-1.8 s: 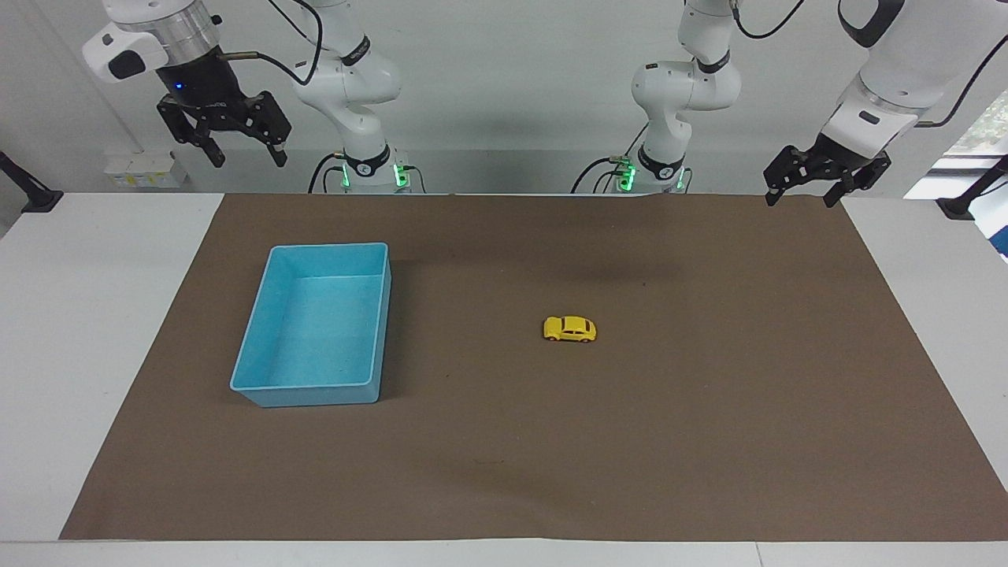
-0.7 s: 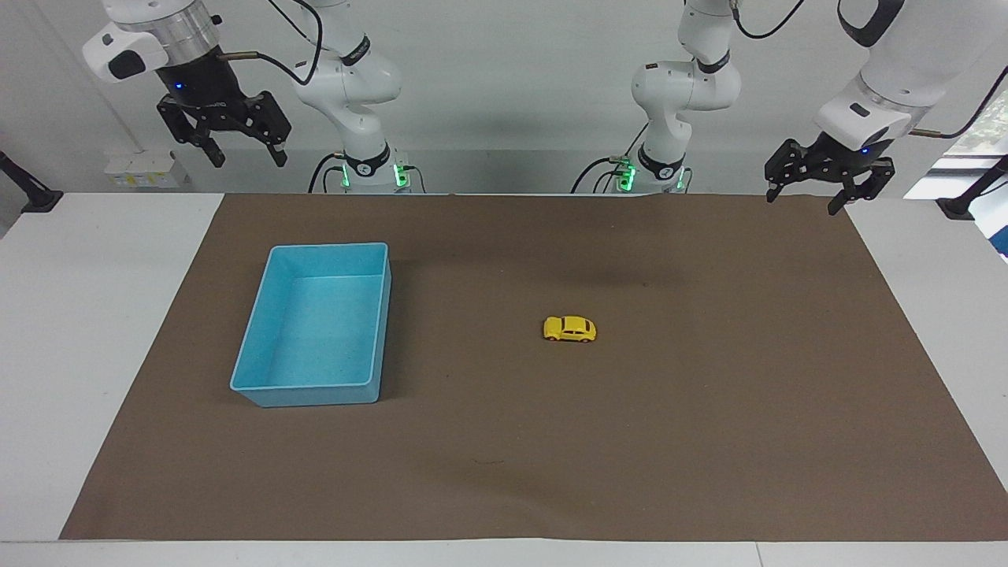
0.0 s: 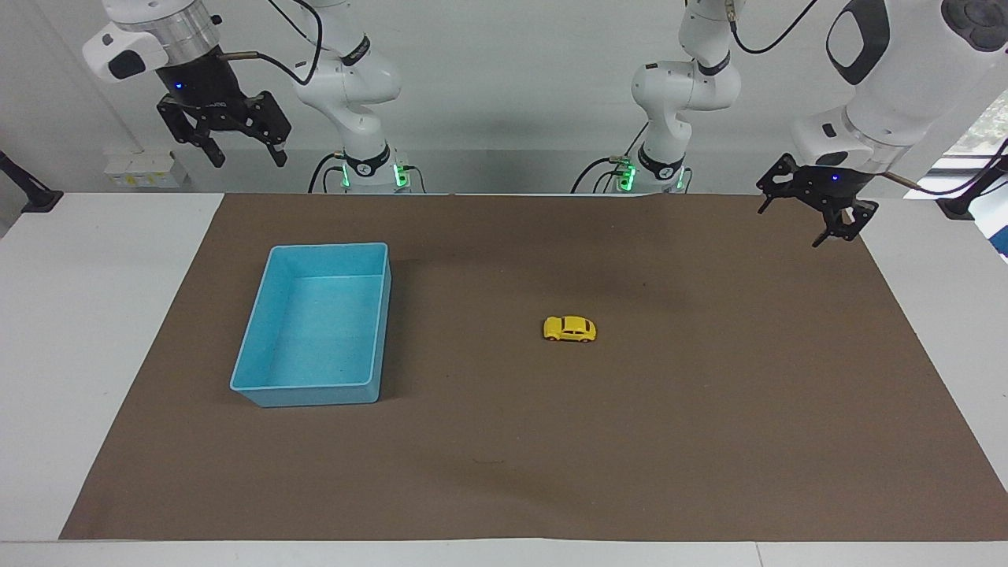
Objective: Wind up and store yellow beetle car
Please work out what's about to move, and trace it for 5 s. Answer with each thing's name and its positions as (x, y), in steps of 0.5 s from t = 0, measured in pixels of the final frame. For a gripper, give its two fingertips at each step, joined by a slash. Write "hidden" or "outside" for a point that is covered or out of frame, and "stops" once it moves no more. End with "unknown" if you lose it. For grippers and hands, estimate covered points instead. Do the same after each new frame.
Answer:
yellow beetle toy car: (569, 329) (569, 329) (569, 329) (569, 329) (569, 329) (569, 329) (569, 329) (573, 329) (585, 331) (608, 333) (639, 336)
robot's left gripper: (766, 210)/(817, 239) (745, 244)/(783, 284) (702, 277)/(724, 320) (629, 306)/(642, 347) (592, 309)/(599, 346) (574, 307)/(581, 343) (569, 314)/(574, 337) (572, 320)/(575, 336) (587, 322)/(591, 338) (607, 323)/(611, 340) (641, 327)/(646, 344)

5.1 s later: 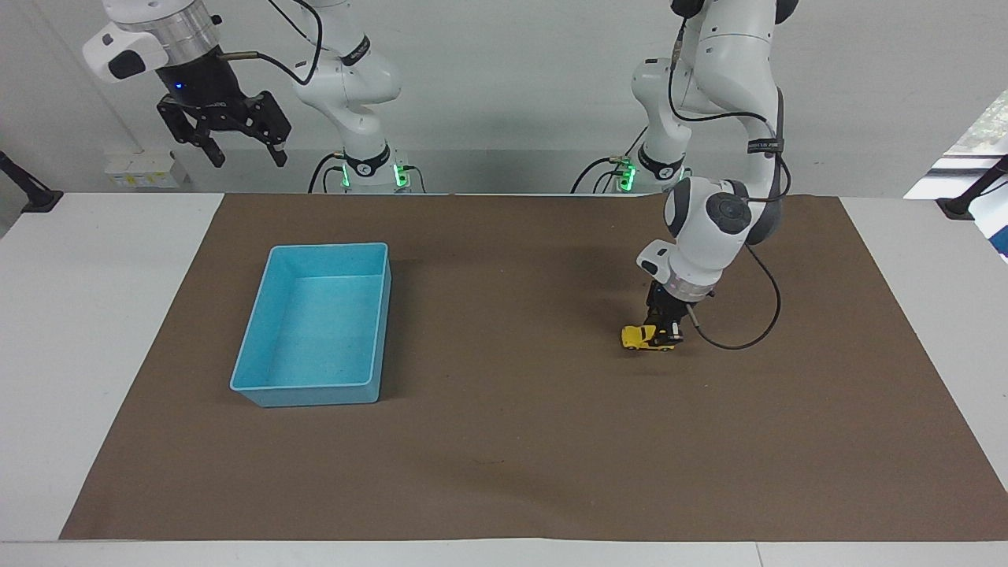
yellow beetle toy car: (647, 337) (661, 339) (619, 337) (478, 332) (416, 331) stops
robot's left gripper: (649, 329)/(653, 345) (663, 329)/(668, 347) (671, 311)/(684, 349) (713, 303)/(757, 331) (758, 283)/(808, 287) (770, 247)/(823, 249) (775, 214)/(830, 217) stops
robot's right gripper: (223, 162)/(280, 162) (223, 162)/(280, 162) (223, 162)/(280, 162) (223, 162)/(281, 162) (225, 158)/(283, 158) (242, 161)/(302, 151) (291, 165)/(341, 138) (309, 179)/(350, 144) (324, 200)/(354, 163) (348, 225)/(371, 187) (371, 261)/(385, 222)

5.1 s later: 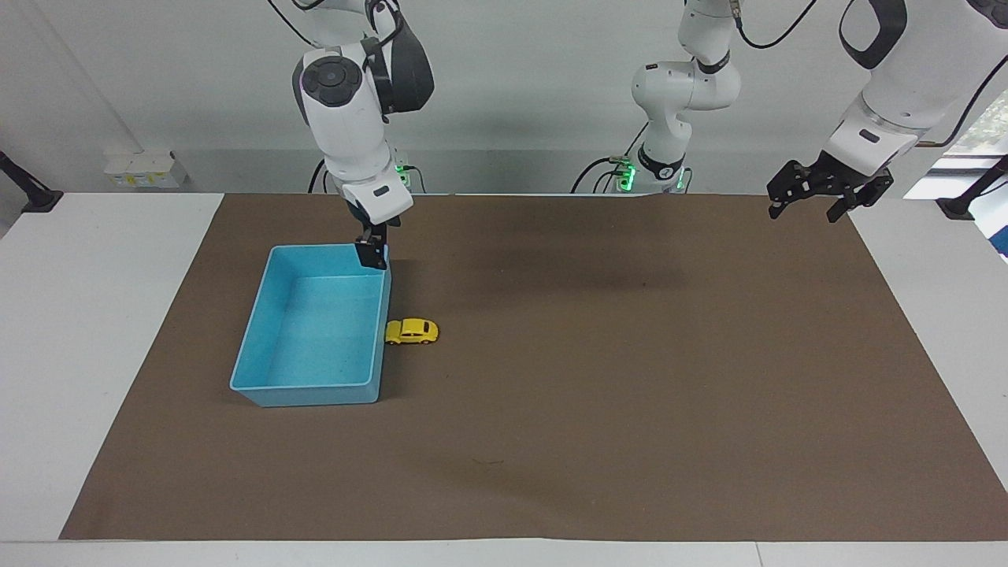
yellow beetle toy car: (411, 331) (411, 331) (411, 331) (411, 331) (412, 330) (415, 329) (426, 319) (396, 301) (349, 304) (336, 301) (330, 310)
robot's right gripper: (380, 267)/(393, 227) (391, 285)/(402, 247) (399, 310)/(407, 274) (404, 332)/(411, 296) (410, 342)/(414, 320) (417, 339)/(420, 322) (428, 331)/(431, 312) (397, 313)/(401, 293) (350, 315)/(355, 295) (338, 312)/(343, 294) (330, 321)/(335, 303)

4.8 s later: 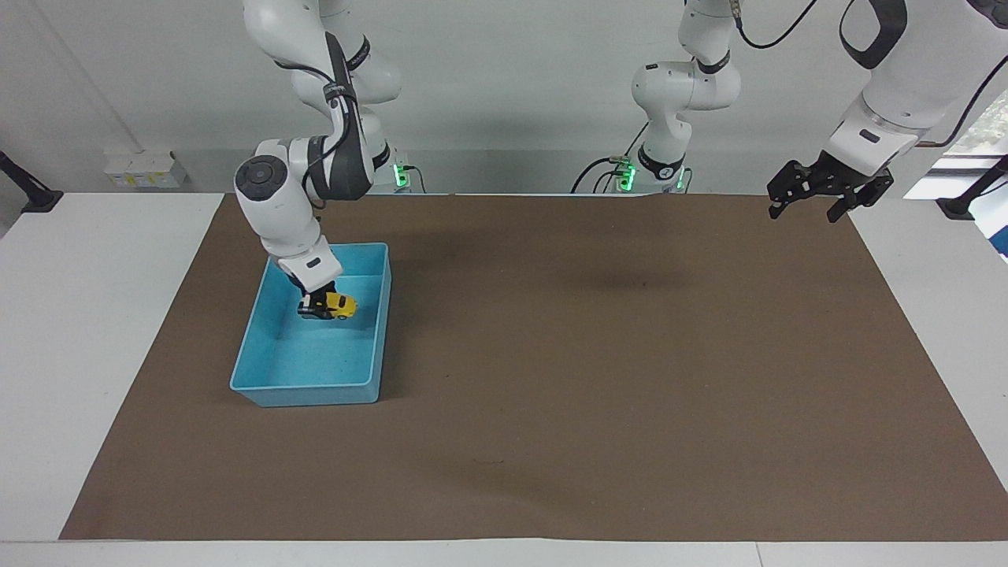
yellow beetle toy car: (328, 306) (334, 317) (340, 324) stops
robot's right gripper: (327, 317)/(332, 298) (333, 329)/(338, 311) (335, 340)/(342, 315) (319, 332)/(337, 293) (298, 292)/(331, 255) (272, 239)/(321, 210) (247, 218)/(307, 204) (237, 199)/(297, 193) (234, 194)/(296, 188) stops

